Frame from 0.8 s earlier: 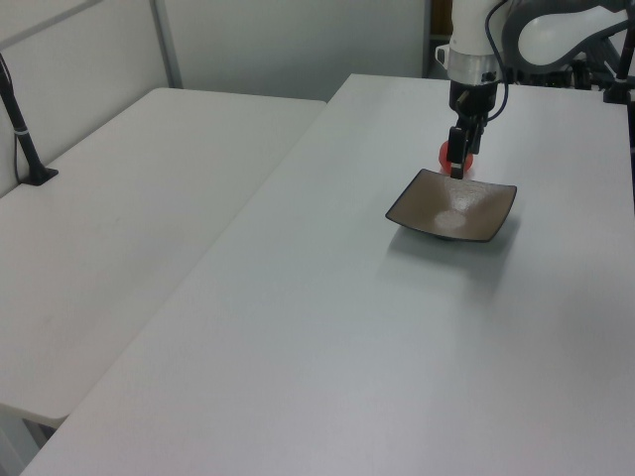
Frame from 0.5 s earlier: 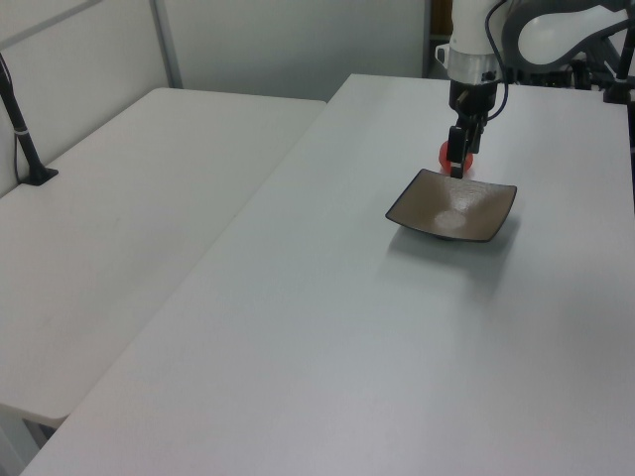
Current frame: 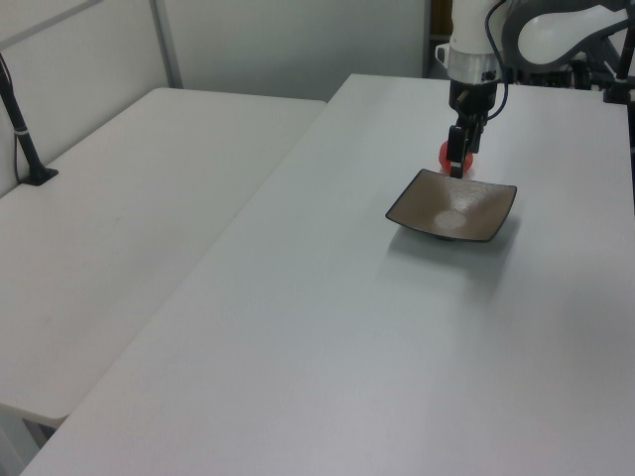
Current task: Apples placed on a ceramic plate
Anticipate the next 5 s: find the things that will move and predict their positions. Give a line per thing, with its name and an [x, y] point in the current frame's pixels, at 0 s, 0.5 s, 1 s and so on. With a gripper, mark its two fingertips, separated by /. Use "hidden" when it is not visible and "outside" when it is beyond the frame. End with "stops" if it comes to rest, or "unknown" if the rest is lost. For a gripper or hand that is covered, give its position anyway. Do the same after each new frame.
red apple: [455, 157] [455, 157] [455, 157] [455, 157] [455, 157] [455, 157] [458, 156] [455, 143] [443, 129] [437, 138] [444, 166]
gripper: [471, 153]/[456, 176] [471, 136]/[453, 156] [476, 105]/[448, 117] [477, 127]/[441, 131] [476, 141]/[439, 144] [481, 146]/[445, 149] [475, 154]/[446, 159] [469, 149]/[443, 153] [456, 124]/[429, 127] [450, 135]/[424, 142] [456, 167]/[431, 179]

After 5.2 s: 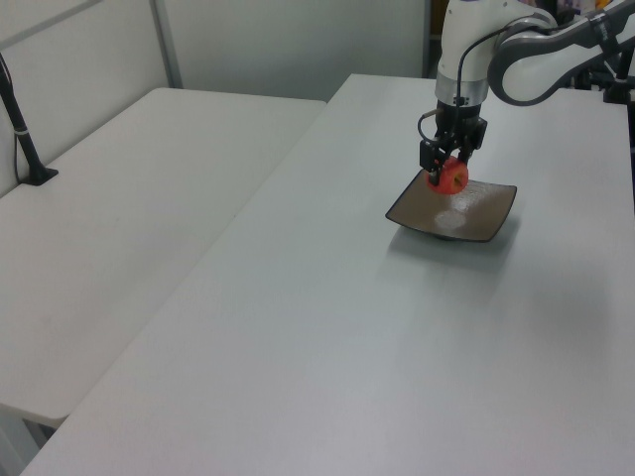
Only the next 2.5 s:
red apple: [447, 176] [463, 210] [454, 203] [459, 199] [463, 199] [464, 200]
gripper: [459, 171]/[434, 183] [463, 169]/[431, 186] [463, 166]/[433, 185] [473, 150]/[459, 174] [482, 128]/[471, 151] [481, 123]/[469, 143]

